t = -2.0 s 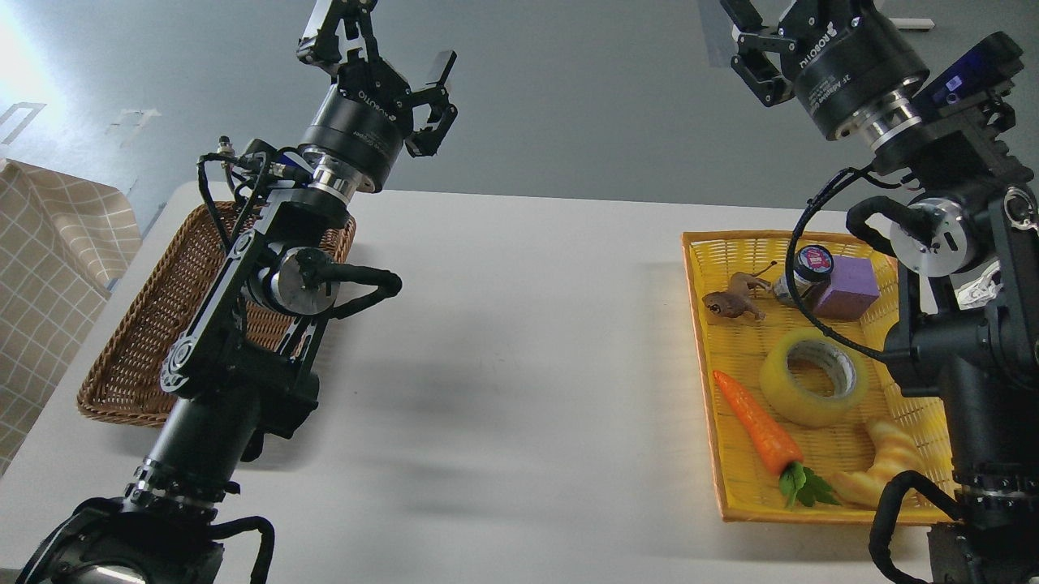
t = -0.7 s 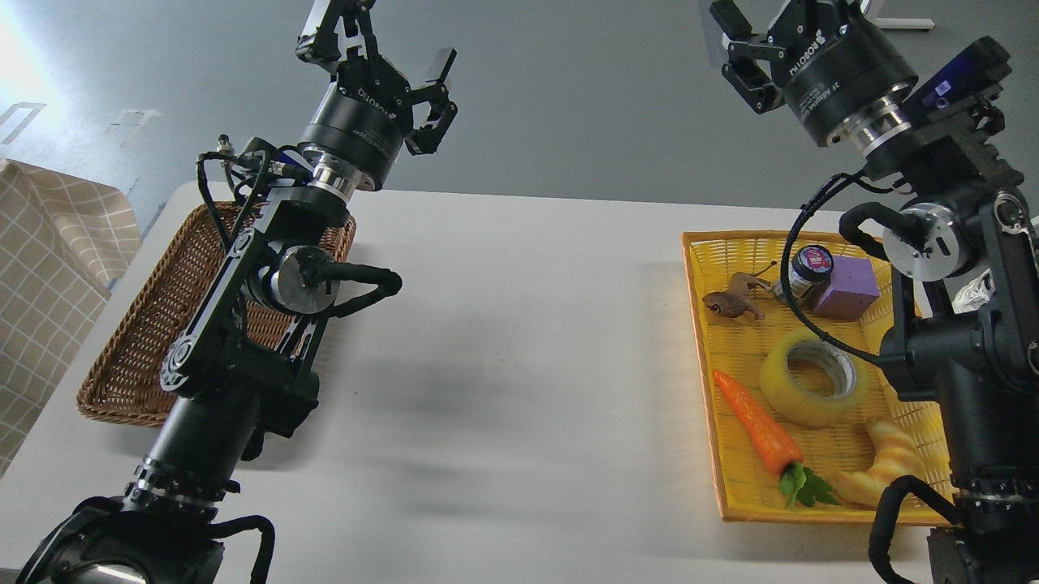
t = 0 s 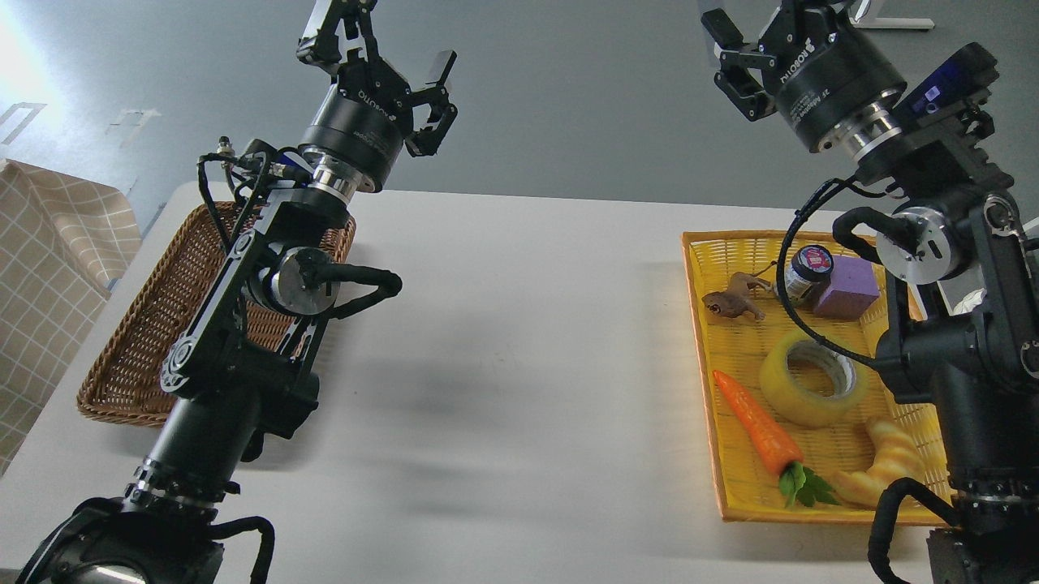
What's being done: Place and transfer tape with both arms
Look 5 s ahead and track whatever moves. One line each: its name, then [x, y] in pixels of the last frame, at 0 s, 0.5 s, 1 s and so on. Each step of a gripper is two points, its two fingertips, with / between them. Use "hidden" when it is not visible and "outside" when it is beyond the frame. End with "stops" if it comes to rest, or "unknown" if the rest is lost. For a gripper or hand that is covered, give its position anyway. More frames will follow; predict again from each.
robot's right gripper: outside/[712, 7] outside outside outside outside/[707, 12] outside/[693, 8] outside/[687, 20] outside/[767, 35] [774, 79]/[793, 126] [844, 165]/[884, 197] [881, 183]/[931, 207]

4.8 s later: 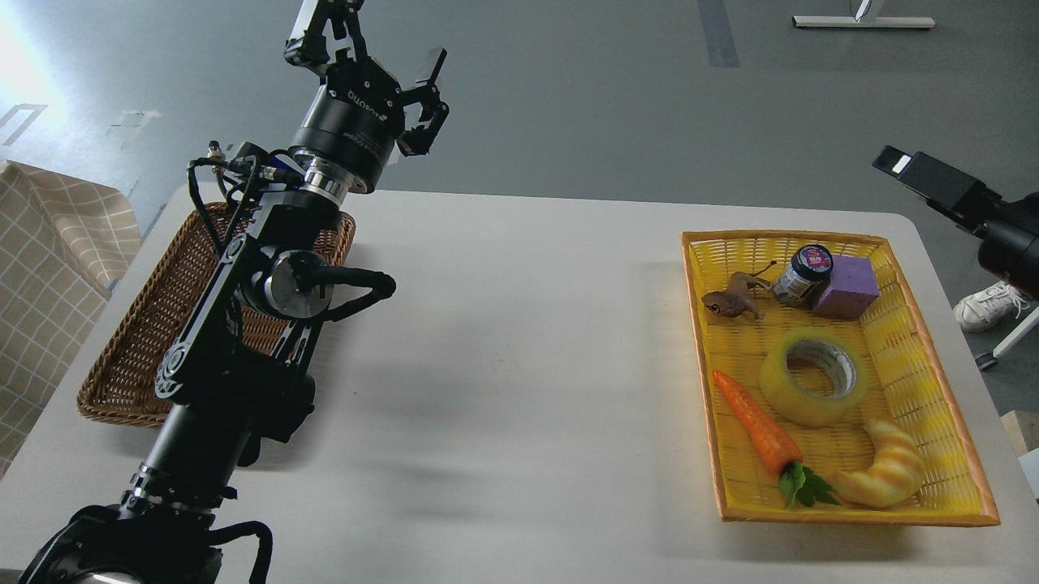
yellow tape roll: [813, 376] [813, 376] [813, 376] [813, 376] [813, 376] [812, 371] [812, 346] [812, 277] [674, 201] [555, 256] [524, 306]
robot's left gripper: outside/[433, 46] outside/[428, 50] outside/[426, 53] outside/[426, 54] outside/[425, 55] outside/[423, 61] outside/[419, 59] outside/[419, 63] outside/[416, 62] outside/[406, 62] [321, 5]/[392, 66]
robot's right gripper: [881, 156]/[921, 189] [856, 245]/[919, 252] [833, 316]/[894, 321] [830, 337]/[887, 342] [823, 352]/[876, 355] [834, 364]/[861, 366] [850, 366]/[853, 366] [847, 280]/[850, 280] [730, 162]/[733, 162] [575, 238]/[578, 237] [536, 290]/[539, 289]

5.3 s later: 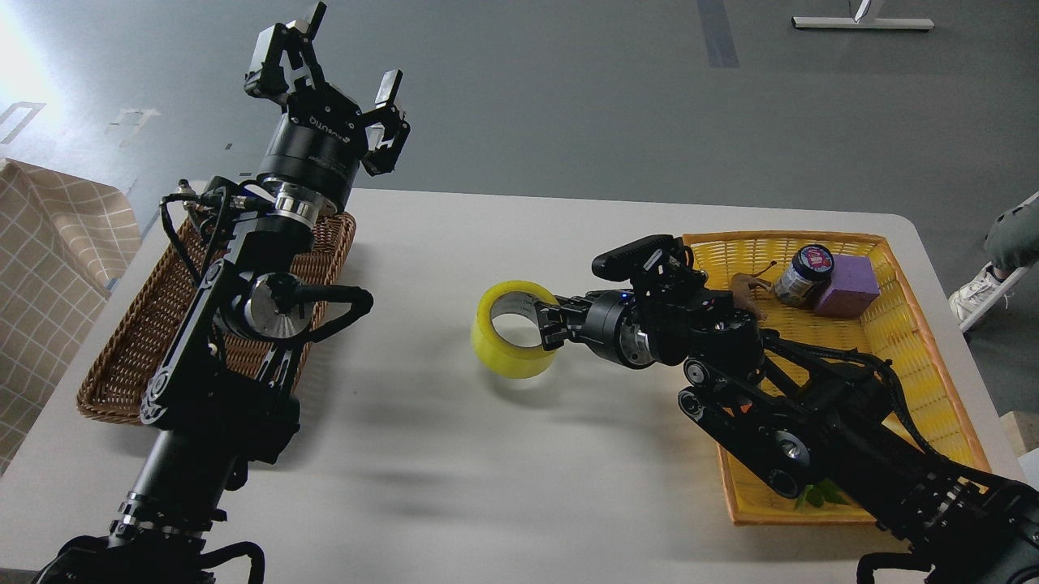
robot's left gripper: [317, 8]/[389, 69] [316, 12]/[388, 71] [315, 14]/[387, 73] [307, 10]/[381, 69] [303, 8]/[377, 67] [287, 2]/[364, 60] [304, 17]/[373, 77] outside/[388, 55] outside/[429, 44] outside/[402, 19] outside/[408, 26]
robot's right gripper: [541, 309]/[544, 308] [536, 307]/[543, 305] [533, 321]/[544, 317] [529, 328]/[563, 315] [524, 272]/[581, 256] [571, 115]/[621, 140] [746, 1]/[728, 77] outside outside outside/[624, 12] outside

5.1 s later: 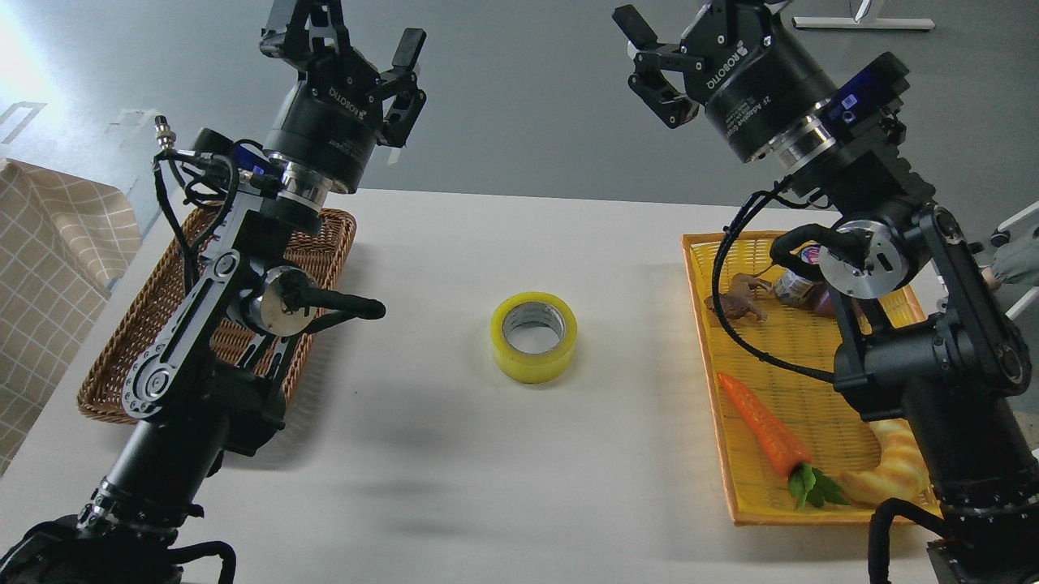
robot's left gripper: outside/[411, 26] outside/[417, 35] outside/[461, 43] [560, 173]/[505, 176] [577, 284]/[522, 259] [540, 289]/[487, 264] [544, 297]/[491, 274] [525, 311]/[473, 290] [546, 330]/[495, 306] [544, 312]/[523, 301] [535, 308]/[521, 300]
robot's right gripper: outside/[623, 1] outside/[622, 4] outside/[624, 4] outside outside outside outside/[662, 3] outside/[660, 14] outside/[662, 47] outside/[667, 61] outside/[668, 66]

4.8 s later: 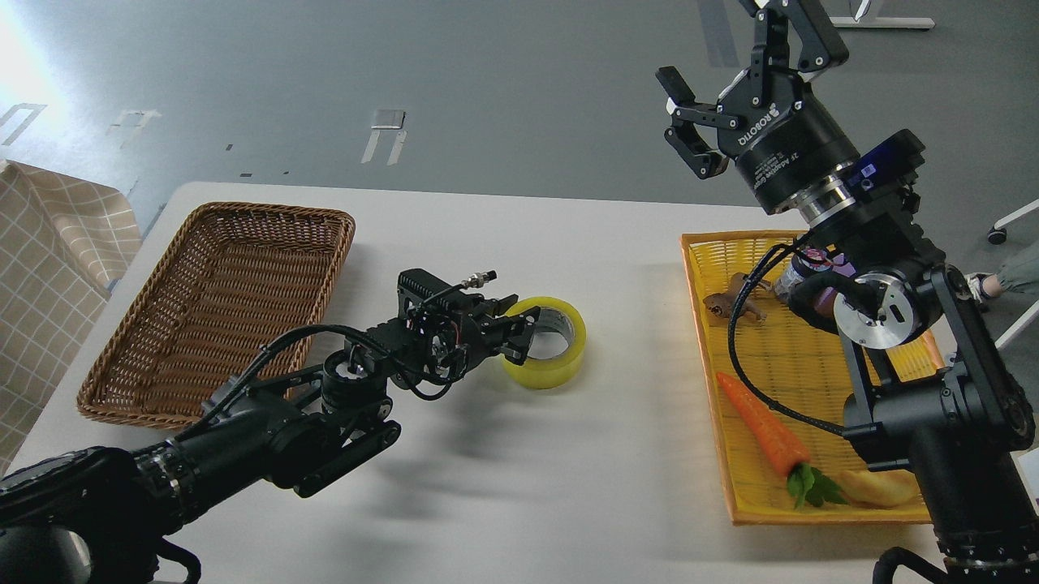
yellow tape roll: [544, 342] [547, 336] [551, 330] [554, 288] [461, 189] [307, 186] [212, 266] [213, 290] stops
robot's left gripper: [537, 312]/[518, 302] [535, 309]/[522, 301] [536, 303]/[525, 297] [537, 256]/[525, 250] [438, 154]/[425, 148] [273, 157]/[258, 151] [182, 241]/[167, 237] [191, 267]/[174, 263] [208, 249]/[169, 243] [231, 80]/[191, 101] outside
robot's right gripper: outside/[667, 62] outside/[671, 68] outside/[672, 75] outside/[674, 77] outside/[674, 78] outside/[671, 77] [731, 0]/[666, 83] [729, 14]/[667, 94] [730, 22]/[668, 101] [730, 18]/[668, 98] outside/[663, 74]

